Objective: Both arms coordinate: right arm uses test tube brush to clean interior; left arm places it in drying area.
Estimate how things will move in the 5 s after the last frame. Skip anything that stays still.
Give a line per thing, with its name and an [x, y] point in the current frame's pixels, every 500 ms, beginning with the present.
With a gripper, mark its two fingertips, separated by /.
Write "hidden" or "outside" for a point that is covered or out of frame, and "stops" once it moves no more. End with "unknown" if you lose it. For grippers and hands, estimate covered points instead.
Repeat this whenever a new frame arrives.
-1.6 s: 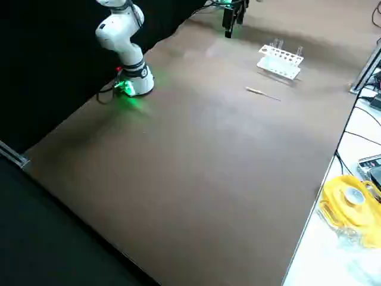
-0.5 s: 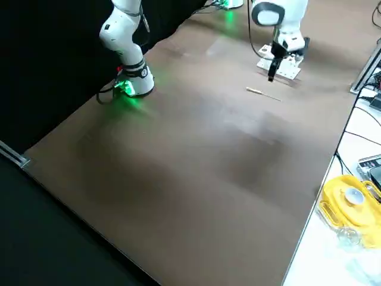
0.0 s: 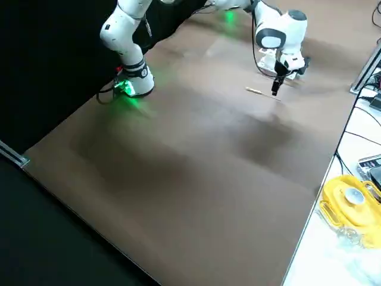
test tube brush: [262, 94] [262, 94] [262, 94] [262, 94] [262, 94] [262, 94] [262, 92] [261, 88] [262, 85] [266, 82] [269, 80]
robot's right gripper: [275, 94]/[281, 83] [270, 103]/[275, 93] [270, 102]/[274, 93] [270, 101]/[273, 94] [271, 99]/[273, 96] [272, 97]/[272, 97] [273, 95]/[273, 95] [271, 90]/[271, 90] [272, 85]/[272, 84] [277, 81]/[276, 80] [280, 73]/[280, 73]

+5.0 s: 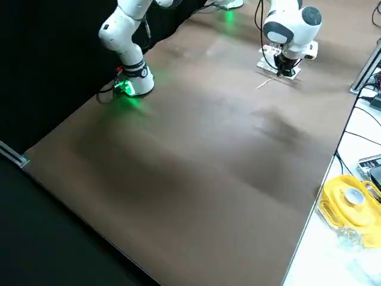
test tube brush: [269, 80] [282, 65] [290, 56] hidden hidden hidden hidden hidden hidden hidden hidden
robot's right gripper: [280, 73]/[280, 73] [292, 56]/[292, 55] [306, 33]/[306, 33] [314, 15]/[313, 15] [313, 10]/[312, 10] [310, 13]/[310, 13] [309, 17]/[309, 16] stops

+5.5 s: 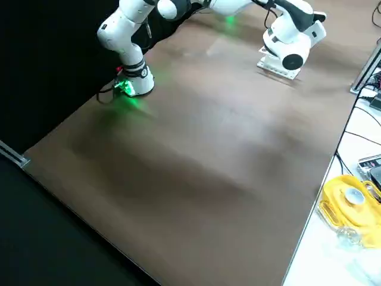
robot's right gripper: [308, 19]/[308, 19] [311, 16]/[311, 16] [313, 16]/[313, 16] [313, 16]/[312, 16] [312, 17]/[312, 16] [312, 18]/[311, 18] [311, 18]/[311, 18] [310, 21]/[309, 21] [310, 21]/[309, 21] [306, 27]/[306, 27] [304, 32]/[303, 32]

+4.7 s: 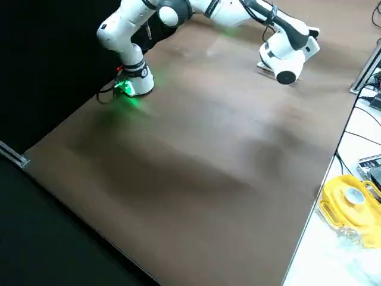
robot's left gripper: outside outside outside outside outside outside [310, 16]/[326, 23] [305, 29]/[322, 34] [297, 43]/[314, 48] [291, 53]/[307, 58] [291, 57]/[303, 60]
robot's right gripper: [304, 30]/[304, 30] [303, 35]/[303, 35] [303, 37]/[302, 37] [306, 35]/[306, 35] [305, 33]/[305, 33] [307, 31]/[306, 31] [309, 20]/[309, 20] [310, 12]/[310, 12] [303, 34]/[303, 34] [291, 63]/[290, 63] [280, 79]/[280, 78]

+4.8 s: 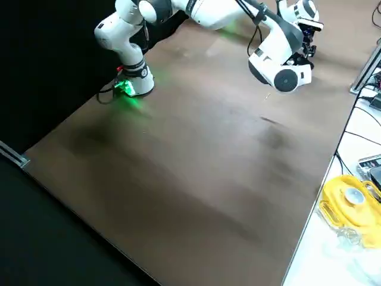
test tube brush: [278, 83] [271, 88] [265, 91] [265, 87] [264, 83] [264, 84] [264, 90] [264, 93] [263, 97] stops
clear glass test tube: hidden hidden hidden hidden hidden hidden [307, 44] [310, 37] [313, 28] [316, 22] [317, 19]
robot's left gripper: [290, 55]/[306, 60] [293, 57]/[302, 60] [293, 58]/[300, 60] [294, 58]/[298, 60] [294, 58]/[299, 60] [299, 53]/[304, 54] [307, 42]/[312, 43] [312, 33]/[316, 35] [322, 23]/[324, 27] [322, 20]/[323, 24] [321, 20]/[320, 23]
robot's right gripper: [284, 76]/[284, 76] [277, 82]/[277, 82] [275, 88]/[274, 88] [274, 89]/[274, 88] [273, 89]/[273, 89] [276, 87]/[276, 87] [274, 96]/[274, 96] [273, 98]/[274, 97] [272, 99]/[272, 99] [269, 104]/[275, 97] [272, 94]/[282, 80]

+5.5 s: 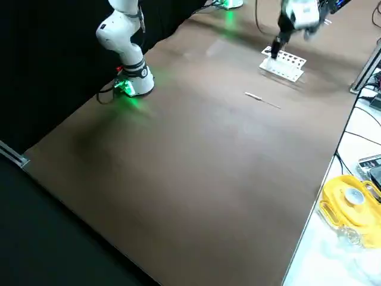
clear glass test tube: [318, 16] [315, 9] [312, 13] [310, 17] [308, 21] [308, 27] [308, 33] [308, 38] [308, 41] stops
robot's left gripper: [321, 20]/[318, 23] [320, 22]/[316, 23] [318, 27]/[314, 27] [310, 31]/[305, 31] [306, 34]/[301, 33] [306, 38]/[302, 37] [309, 42]/[305, 42] [312, 45]/[307, 45] [308, 50]/[303, 50] stops
robot's right gripper: [274, 58]/[285, 43] [249, 18]/[260, 4] [236, 22]/[249, 7] [234, 21]/[248, 6] [233, 21]/[247, 6] [231, 27]/[245, 13] [232, 28]/[246, 13] [230, 31]/[245, 16] stops

